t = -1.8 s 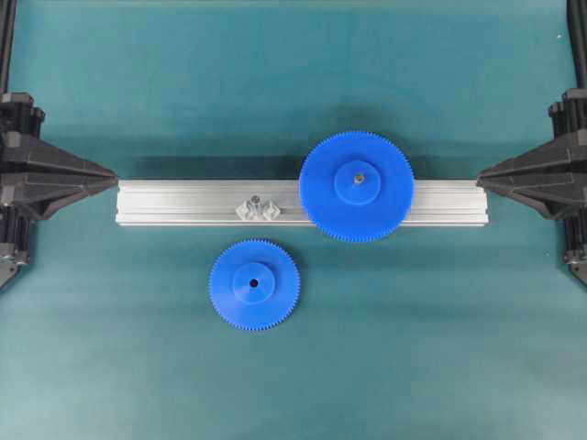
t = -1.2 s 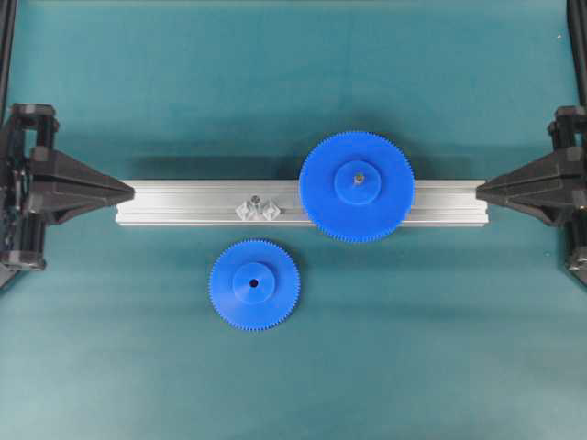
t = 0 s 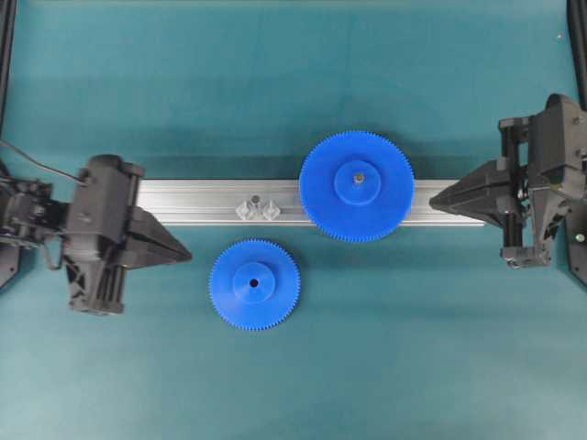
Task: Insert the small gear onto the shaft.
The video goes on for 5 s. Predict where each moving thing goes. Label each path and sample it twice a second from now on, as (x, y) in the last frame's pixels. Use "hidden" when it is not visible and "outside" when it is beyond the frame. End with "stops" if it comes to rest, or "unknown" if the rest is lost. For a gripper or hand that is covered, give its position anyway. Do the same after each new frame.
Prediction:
robot's left gripper: (172, 253) (203, 263) (221, 269) (238, 274) (245, 277) (251, 279) (250, 280) (252, 280) stops

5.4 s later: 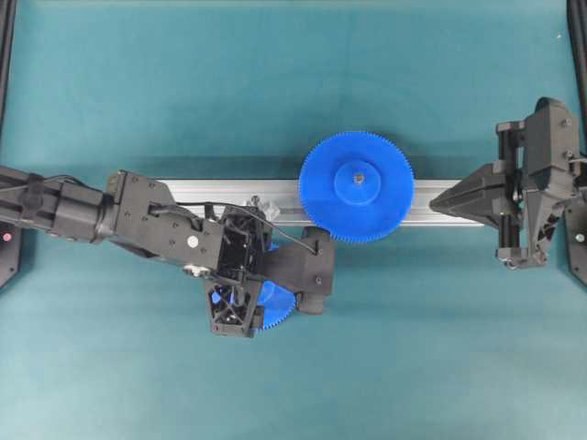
small blue gear: (254, 284) (254, 284) (254, 284) (254, 284) (254, 284) (254, 284) (256, 283) (255, 280) (254, 278) (258, 274) (261, 265)
robot's left gripper: (255, 281) (256, 282) (256, 282) (255, 282) (253, 281) (254, 281) (256, 279) (252, 275) (253, 271) (258, 268) (264, 257)

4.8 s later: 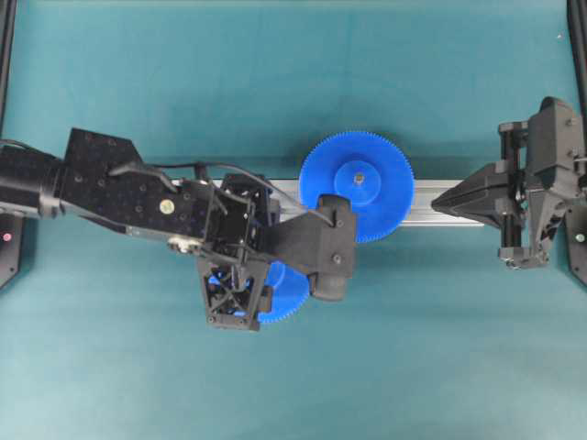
small blue gear: (260, 272) (262, 254) (263, 237) (262, 221) (259, 209) (255, 203) stops
robot's left gripper: (263, 265) (263, 252) (261, 229) (259, 200) (255, 190) (254, 195) (256, 197) (256, 199) (252, 200) (248, 192) (246, 192)

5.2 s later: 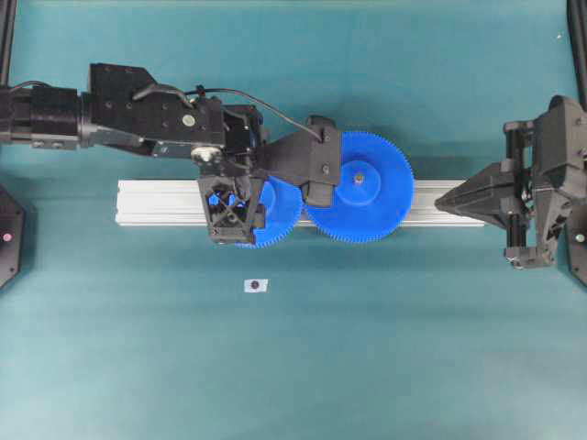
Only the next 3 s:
robot's left gripper: (243, 191) (243, 191) (245, 195) (250, 203) (257, 201) (254, 195) (248, 190)

